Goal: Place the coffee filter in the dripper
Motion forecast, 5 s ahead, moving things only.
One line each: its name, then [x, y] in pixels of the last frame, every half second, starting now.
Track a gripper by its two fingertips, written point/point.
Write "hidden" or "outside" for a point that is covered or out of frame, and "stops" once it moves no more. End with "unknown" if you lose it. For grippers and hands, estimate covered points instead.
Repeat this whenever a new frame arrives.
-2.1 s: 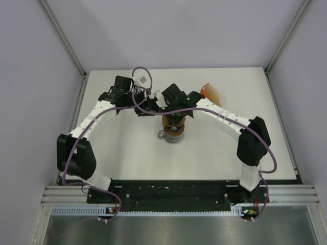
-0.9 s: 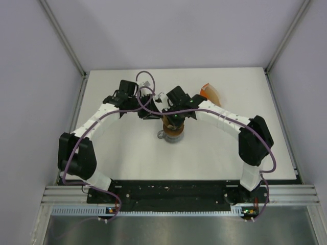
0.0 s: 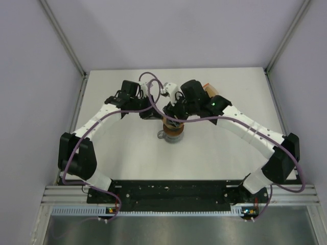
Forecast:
robot's right gripper: [166, 123]/[172, 114] [165, 131]/[168, 124] [166, 127]/[167, 127] [166, 130]/[168, 126] [167, 126]/[167, 126] [163, 134]/[167, 125] [172, 113]/[180, 105] [174, 117]/[182, 109] [174, 119]/[178, 114] [173, 119]/[174, 118] [172, 119]/[172, 118]

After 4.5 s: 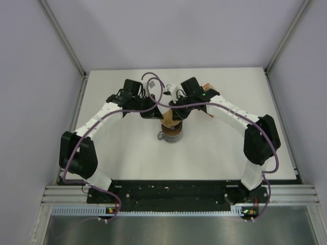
glass dripper with wooden collar: [172, 131] [171, 131] [171, 131] [171, 131] [171, 131] [171, 131] [170, 131] [169, 131] [167, 131] [166, 129] [166, 127]
robot's left gripper: [163, 118]/[163, 118] [160, 116]/[164, 116] [158, 116]/[163, 116] [158, 114]/[164, 114] [157, 108]/[165, 109] [159, 109]/[162, 109] [156, 117]/[162, 116] [155, 118]/[161, 115] [153, 116]/[159, 114] [149, 112]/[156, 110] [155, 115]/[159, 113]
robot's right gripper: [173, 119]/[174, 118] [172, 119]/[172, 118] [171, 122]/[176, 115] [171, 119]/[177, 110] [172, 108]/[179, 99] [170, 118]/[170, 118] [169, 127]/[169, 127] [167, 126]/[167, 126] [165, 125]/[166, 125] stops

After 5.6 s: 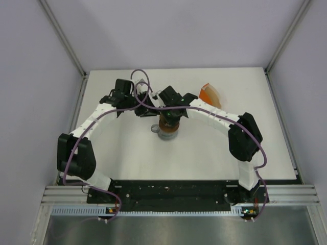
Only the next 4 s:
robot's left gripper: [157, 114]/[160, 113] [158, 115]/[160, 114] [158, 115]/[159, 114] [158, 113]/[159, 113] [156, 113]/[160, 112] [151, 107]/[159, 106] [143, 103]/[152, 101] [104, 106]/[115, 101] [100, 119]/[113, 116]
robot's right gripper: [168, 124]/[168, 124] [168, 123]/[168, 123] [169, 117]/[169, 117] [169, 111]/[169, 111] [188, 96]/[189, 96] [222, 99]/[228, 99] [220, 96]/[234, 96] [228, 100]/[246, 102] [234, 110]/[251, 115]

